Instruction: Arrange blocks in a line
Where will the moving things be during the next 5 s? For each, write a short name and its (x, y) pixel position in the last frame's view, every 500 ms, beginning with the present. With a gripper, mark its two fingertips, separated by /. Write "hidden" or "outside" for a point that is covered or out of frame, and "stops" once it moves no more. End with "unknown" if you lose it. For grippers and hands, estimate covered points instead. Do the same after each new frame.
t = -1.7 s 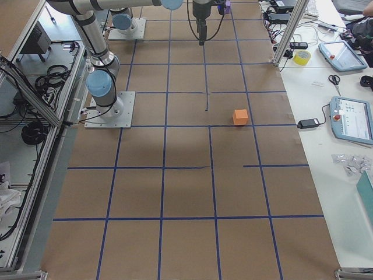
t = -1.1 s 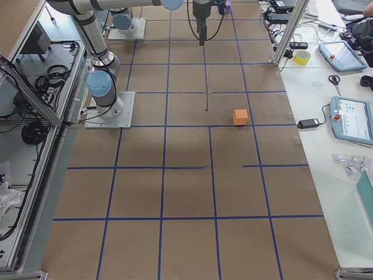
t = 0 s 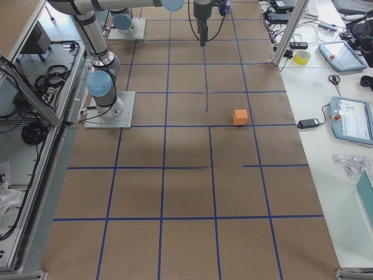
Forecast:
orange block: (240, 117) (240, 117) (240, 117) (240, 117) (240, 117) (240, 117) (240, 117) (240, 118) (241, 118) (236, 101) (230, 78)
robot's right gripper: (200, 34)/(203, 46) (201, 37)/(203, 49) (212, 55)/(214, 68) (229, 79)/(232, 92) (236, 97)/(240, 110) (239, 104)/(244, 116) (242, 108)/(247, 121) (241, 111)/(244, 123) (241, 113)/(243, 124) (243, 106)/(245, 113) (235, 71)/(235, 78)

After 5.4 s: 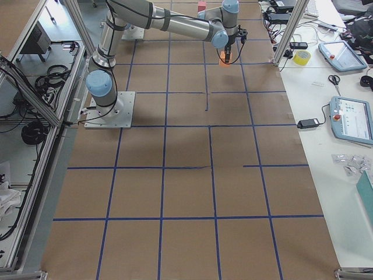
robot's left gripper: outside outside outside outside outside outside outside/(210, 0) (218, 17)/(220, 23) (222, 37)/(223, 43) (222, 47)/(223, 53) (222, 52)/(222, 57)
robot's right gripper: (227, 56)/(227, 62) (225, 51)/(226, 57) (224, 52)/(224, 58) (222, 53)/(222, 59) (222, 48)/(224, 57) (229, 42)/(231, 52) (223, 36)/(226, 47) (212, 33)/(215, 45) (209, 35)/(210, 47) (209, 38)/(210, 50) (209, 39)/(211, 50)

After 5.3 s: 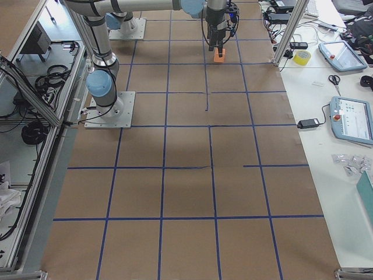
orange block: (219, 55) hidden hidden hidden hidden hidden (213, 8) stops
robot's left gripper: (222, 52)/(222, 56) (226, 37)/(226, 40) (224, 13)/(225, 16) outside/(219, 0) outside outside outside/(218, 1) (216, 2)/(216, 4) (215, 5)/(215, 7) outside outside
robot's right gripper: (209, 40)/(211, 51) (209, 40)/(211, 51) (209, 41)/(211, 52) (207, 40)/(209, 51) (200, 37)/(202, 48) (195, 39)/(196, 50) (195, 35)/(196, 47) (195, 34)/(196, 46) (193, 35)/(194, 48) (191, 32)/(192, 44) (191, 36)/(192, 47)

